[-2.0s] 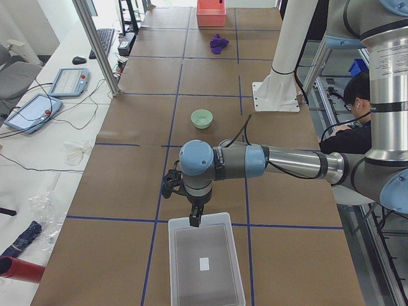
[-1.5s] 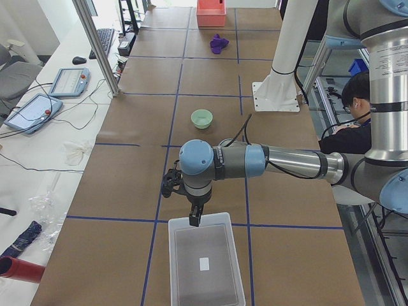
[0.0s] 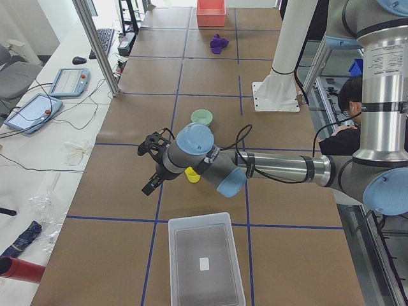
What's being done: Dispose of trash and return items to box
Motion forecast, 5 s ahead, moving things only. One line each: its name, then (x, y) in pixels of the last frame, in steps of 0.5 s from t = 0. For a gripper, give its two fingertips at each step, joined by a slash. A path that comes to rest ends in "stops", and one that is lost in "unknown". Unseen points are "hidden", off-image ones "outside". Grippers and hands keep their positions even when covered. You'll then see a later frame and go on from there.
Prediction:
yellow cup: (193, 174) (193, 174) (193, 174) (193, 174) (193, 174) (192, 173) (191, 177) (189, 181) (187, 198) (191, 227) (199, 236)
robot's left gripper: (147, 189)/(163, 172) (169, 181)/(185, 167) (178, 184)/(189, 169) (181, 182)/(185, 172) (185, 181)/(190, 171) (189, 179)/(192, 174) (192, 174)/(192, 174) (185, 177)/(185, 176) (179, 204)/(179, 204) (183, 231)/(184, 231) (192, 235)/(192, 235)

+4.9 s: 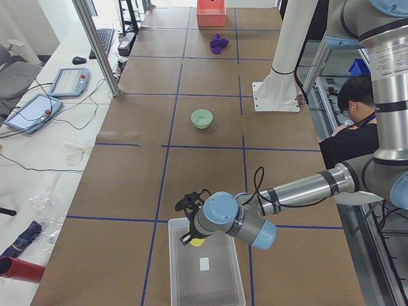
yellow cup: (198, 237) (203, 236) (209, 235) stops
purple cloth: (219, 44) (219, 44) (219, 44) (219, 44) (219, 44) (219, 44) (218, 41) (216, 36) (214, 31) (211, 20) (209, 3)
robot's left gripper: (190, 237)/(191, 236) (199, 232)/(200, 232) (201, 234)/(206, 230) (187, 224)/(204, 211) (177, 203)/(195, 190) (173, 198)/(192, 186) (171, 196)/(190, 184) stops
robot's right gripper: (212, 3)/outside (212, 3)/outside (212, 3)/outside (212, 3)/outside (212, 13)/(207, 9) (215, 32)/(210, 27) (219, 43)/(215, 37) (220, 44)/(218, 42) (214, 33)/(214, 33) (211, 9)/(210, 9) outside

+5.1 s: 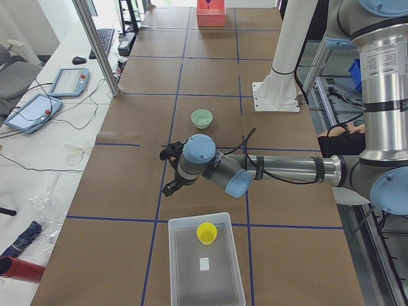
light green bowl: (201, 119) (201, 119) (201, 119) hidden hidden (201, 119) (201, 119) (201, 119) (198, 125) (193, 136) (190, 154)
purple cloth: (208, 1) (210, 8) (211, 13) stops
robot's left gripper: (170, 193)/(188, 181) (168, 190)/(186, 177) (167, 180)/(184, 166) (174, 149)/(185, 135) (185, 132)/(192, 118) (193, 130)/(196, 119) (196, 132)/(198, 121) (199, 130)/(200, 122) (200, 124)/(200, 124) (188, 134)/(188, 134) (179, 168)/(179, 168)
robot's right gripper: outside outside outside (207, 0)/outside stops

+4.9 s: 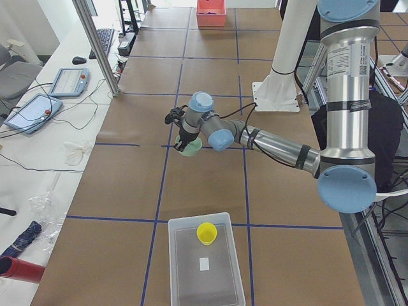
light green bowl: (189, 145) (196, 198) (204, 247) (213, 259) (219, 270) (217, 272) stops
robot's left gripper: (179, 162)/(179, 162) (177, 208)/(178, 208) (189, 252)/(189, 252) (201, 273)/(201, 272) (209, 279)/(209, 279) (208, 278)/(212, 275) (187, 270)/(205, 253) (172, 229)/(185, 209) (178, 214)/(187, 194) (191, 219)/(197, 197) (193, 228)/(201, 206)

